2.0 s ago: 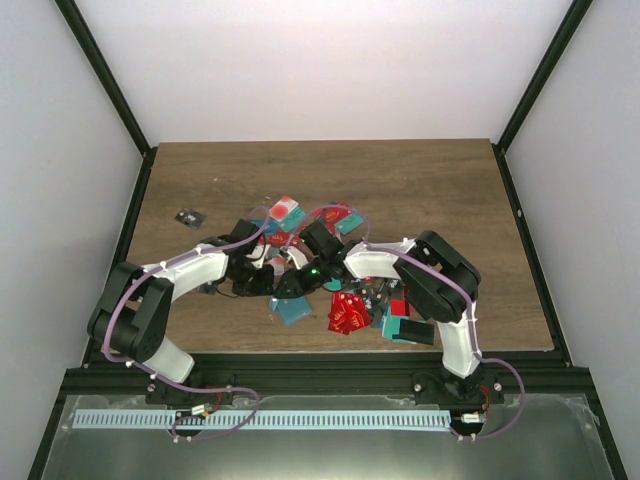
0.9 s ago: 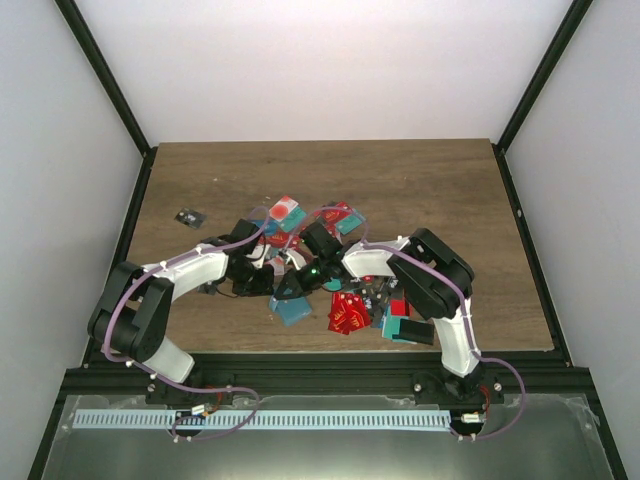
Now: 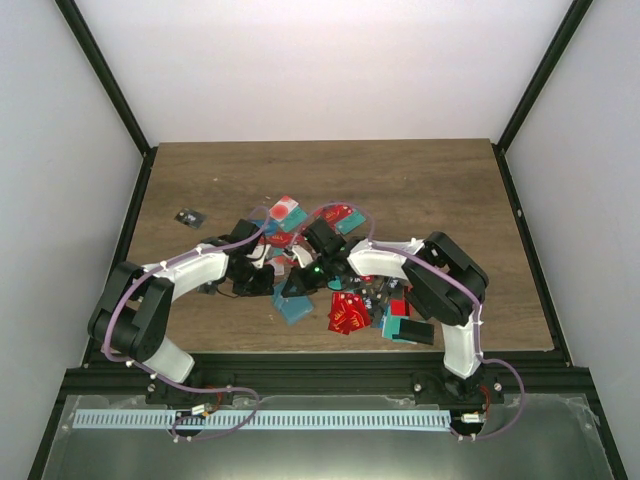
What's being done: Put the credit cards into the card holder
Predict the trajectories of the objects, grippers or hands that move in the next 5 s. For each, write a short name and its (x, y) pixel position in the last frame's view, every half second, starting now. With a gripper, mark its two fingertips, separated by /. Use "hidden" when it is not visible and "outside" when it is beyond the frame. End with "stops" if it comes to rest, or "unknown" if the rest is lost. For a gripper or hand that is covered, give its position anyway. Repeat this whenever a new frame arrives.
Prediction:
robot's left gripper: (272, 292)/(272, 292) (272, 292)/(272, 292) (270, 294)/(271, 294) (269, 292)/(270, 292) (288, 283)/(289, 283) (290, 298)/(291, 298) stops
robot's right gripper: (284, 294)/(284, 294) (289, 295)/(289, 295) (294, 296)/(294, 296) (296, 297)/(296, 297) (298, 300)/(299, 300) (298, 300)/(299, 300) (295, 298)/(296, 298) (298, 301)/(299, 301) stops

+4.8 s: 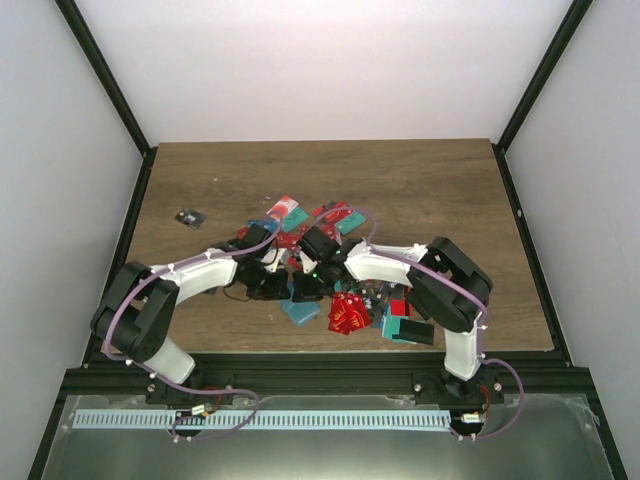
blue card holder: (299, 302) (299, 302) (299, 302) (299, 302) (297, 302) (285, 303) stops
robot's left gripper: (288, 297)/(289, 297) (287, 297)/(288, 297) (286, 298)/(286, 298) (284, 293)/(285, 293) (271, 304)/(276, 303) (260, 314)/(267, 313) (244, 277)/(264, 274) (223, 200)/(263, 197) (183, 201)/(228, 200) (176, 245)/(216, 241) (172, 250)/(210, 244)
robot's right gripper: (296, 301)/(296, 301) (296, 302)/(298, 302) (296, 299)/(302, 298) (301, 284)/(309, 283) (319, 294)/(327, 294) (298, 310)/(305, 309) (292, 289)/(311, 286) (324, 191)/(360, 188) (384, 205)/(427, 201) (404, 252)/(445, 249) (433, 232)/(475, 234)

